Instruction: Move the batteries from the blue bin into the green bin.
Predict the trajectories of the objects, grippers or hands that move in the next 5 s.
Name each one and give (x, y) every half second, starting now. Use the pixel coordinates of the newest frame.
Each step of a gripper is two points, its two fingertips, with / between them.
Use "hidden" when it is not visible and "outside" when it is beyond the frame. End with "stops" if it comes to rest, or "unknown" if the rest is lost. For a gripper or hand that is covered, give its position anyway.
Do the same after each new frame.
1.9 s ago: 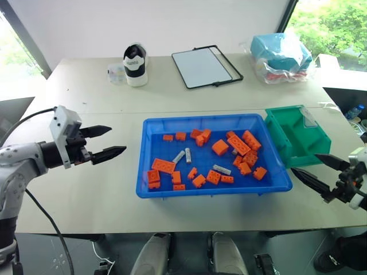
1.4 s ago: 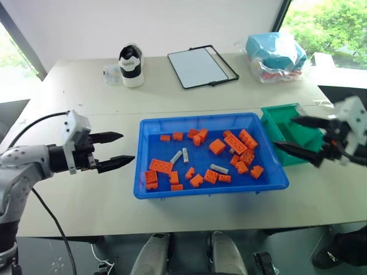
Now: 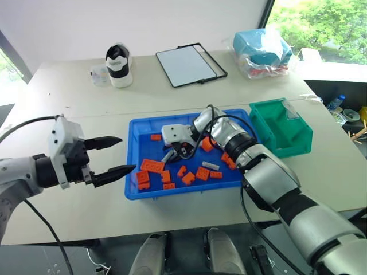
grey battery: (167, 156) (199, 122) (256, 114) hidden hidden hidden hidden hidden hidden hidden hidden
grey battery: hidden (181, 148) (181, 148) (177, 148) (178, 148) (178, 148) (182, 142) (254, 125) hidden (289, 134) (289, 135)
square orange brick: (202, 174) (206, 174) (207, 174) (203, 174) (204, 174) (205, 174) (206, 174) (206, 174) (206, 174) (207, 175) (210, 173)
left gripper: (123, 140)/(136, 166) (132, 135)/(144, 160) (141, 131)/(151, 156) (143, 131)/(152, 156) (137, 134)/(147, 159) (134, 133)/(146, 158) (134, 130)/(146, 154) (142, 129)/(153, 154) (147, 128)/(157, 153) (149, 131)/(158, 157) (148, 132)/(158, 158)
right gripper: (163, 149)/(167, 162) (198, 119)/(197, 125) (252, 110)/(250, 113) (234, 108)/(218, 117) (190, 141)/(173, 149) (169, 147)/(163, 151) (177, 139)/(176, 143) (253, 122)/(250, 125) (264, 107)/(247, 121) (229, 141)/(214, 158) (216, 157)/(210, 168)

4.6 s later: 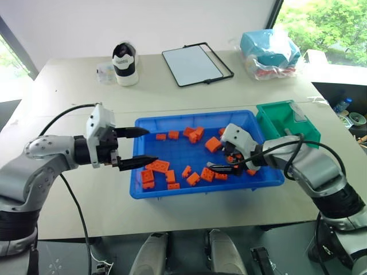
grey battery: (215, 167) (216, 167) (216, 168) (217, 170) (221, 153) (228, 132) (277, 131) hidden hidden hidden hidden
grey battery: hidden hidden hidden (229, 146) (230, 147) (231, 147) (231, 147) (230, 147) hidden (228, 155) hidden
long orange brick: hidden (232, 142) (231, 142) (231, 142) (231, 143) (233, 144) (234, 144) (232, 143) (230, 143) (213, 146) (182, 155)
chunky orange brick: (213, 144) (213, 145) (213, 145) (213, 145) (213, 145) (214, 146) (215, 146) (214, 146) (213, 146) (202, 151) (175, 161)
narrow orange brick: (221, 176) (222, 176) (222, 178) (222, 179) (224, 181) (228, 184) stops
left gripper: (150, 132)/(158, 158) (148, 132)/(158, 158) (150, 132)/(159, 158) (151, 132)/(159, 159) (151, 131)/(160, 158) (151, 130)/(160, 156) (154, 128)/(162, 153) (155, 128)/(164, 154) (153, 129)/(162, 155) (153, 128)/(161, 154) (153, 126)/(163, 152)
right gripper: (221, 150)/(207, 167) (214, 159)/(211, 168) (220, 160)/(214, 171) (226, 160)/(217, 174) (227, 148)/(222, 157) (231, 132)/(228, 136) (286, 112)/(271, 122) (249, 123)/(233, 140) (234, 137)/(220, 151) (217, 139)/(205, 150) (192, 143)/(180, 158)

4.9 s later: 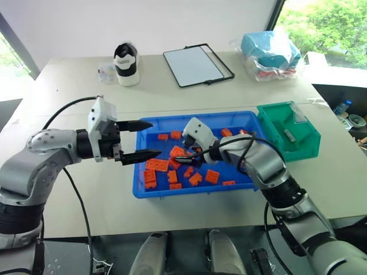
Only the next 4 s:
grey battery: hidden (228, 152) (227, 152) (224, 152) (216, 149) (212, 148) hidden hidden hidden
left gripper: (153, 125)/(162, 151) (155, 128)/(164, 154) (155, 127)/(164, 153) (155, 126)/(164, 152) (155, 125)/(164, 151) (157, 124)/(165, 150) (158, 123)/(167, 149) stops
right gripper: (184, 143)/(173, 159) (222, 144)/(209, 156) (230, 142)/(213, 158) (236, 139)/(216, 160) (222, 144)/(208, 153) (218, 140)/(211, 144) (243, 127)/(233, 133) (267, 114)/(256, 122) (280, 112)/(264, 119)

